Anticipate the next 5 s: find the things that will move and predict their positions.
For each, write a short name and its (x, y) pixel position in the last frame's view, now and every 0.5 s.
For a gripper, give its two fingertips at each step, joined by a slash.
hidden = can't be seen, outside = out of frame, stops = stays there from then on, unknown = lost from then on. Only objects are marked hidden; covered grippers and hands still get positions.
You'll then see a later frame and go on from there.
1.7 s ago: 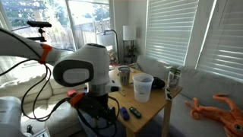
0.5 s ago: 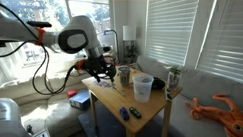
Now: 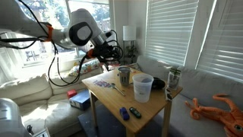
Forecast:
metal cup: (125, 76) (125, 76) (125, 76) (125, 76) (125, 76) (130, 75) (129, 74) (128, 73) (129, 74) stops
gripper: (120, 62)/(109, 65) (116, 63)/(105, 64) (117, 66)/(106, 65) (120, 68)/(109, 67) (124, 71)/(118, 71) (127, 70)/(126, 70) (124, 71)/(124, 71) (123, 73)/(119, 75) (122, 73)/(114, 77) (120, 74)/(111, 76) (120, 74)/(111, 75)

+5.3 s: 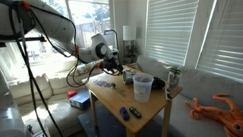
metal cup: (130, 76) (131, 77) (133, 78) (133, 77) (133, 76) (133, 75) (134, 74) (134, 74) (134, 74) (133, 72) (132, 70)
gripper: (122, 74)/(114, 73) (123, 71)/(118, 69) (127, 70)/(123, 65) (130, 69)/(128, 63) (135, 75)/(134, 69) (137, 75)/(135, 68) (137, 75)/(136, 68) (136, 77)/(135, 71) (136, 76)/(135, 71) (136, 73)/(135, 69) (134, 71)/(134, 68)

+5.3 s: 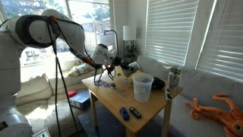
metal cup: (131, 69) (131, 70) (130, 71) (130, 71) (130, 71) (129, 71) (125, 73) (122, 73) stops
gripper: (133, 70)/(133, 67) (132, 71)/(132, 69) (132, 71)/(132, 69) (129, 72)/(130, 70) (128, 72)/(129, 70) (127, 73)/(128, 71) (126, 77)/(127, 74) (122, 77)/(123, 74) (118, 79)/(119, 76) (115, 76)/(116, 72) (117, 68)/(118, 63)

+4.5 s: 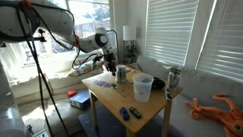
clear plastic container: (142, 88) (142, 88) (142, 88) (142, 88) (142, 88) (142, 88) (142, 88) (141, 84) (139, 76) (137, 69) (129, 61)
gripper: (115, 75)/(116, 72) (117, 68)/(119, 63) (123, 70)/(123, 64) (124, 71)/(124, 65) (137, 71)/(134, 65) (146, 81)/(142, 72) (145, 87)/(142, 78) (143, 90)/(142, 85) (143, 84)/(143, 84) (141, 71)/(141, 71) (130, 57)/(130, 57)

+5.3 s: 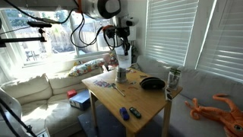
gripper: (127, 55)/(127, 55) (125, 55)/(125, 55) (124, 56)/(124, 56) (124, 56)/(124, 56) (125, 56)/(125, 56) (125, 57)/(124, 55) (128, 55)/(123, 51) (130, 49)/(124, 44) (136, 54)/(130, 48) (132, 70)/(125, 63) (131, 72)/(124, 65)

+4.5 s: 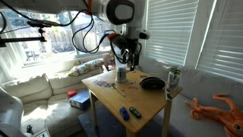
metal spoon: (118, 89) (118, 89) (118, 89) (118, 89) (118, 89) (118, 89) (118, 89) (117, 90) (119, 90) (124, 86) (129, 72)
gripper: (132, 71)/(125, 64) (131, 72)/(124, 65) (125, 80)/(123, 72) (120, 90)/(121, 81) (116, 95)/(120, 87) (116, 95)/(119, 89) (117, 94)/(121, 88) (119, 92)/(120, 91) (120, 92)/(120, 91) (126, 89)/(126, 88) (131, 74)/(131, 74)

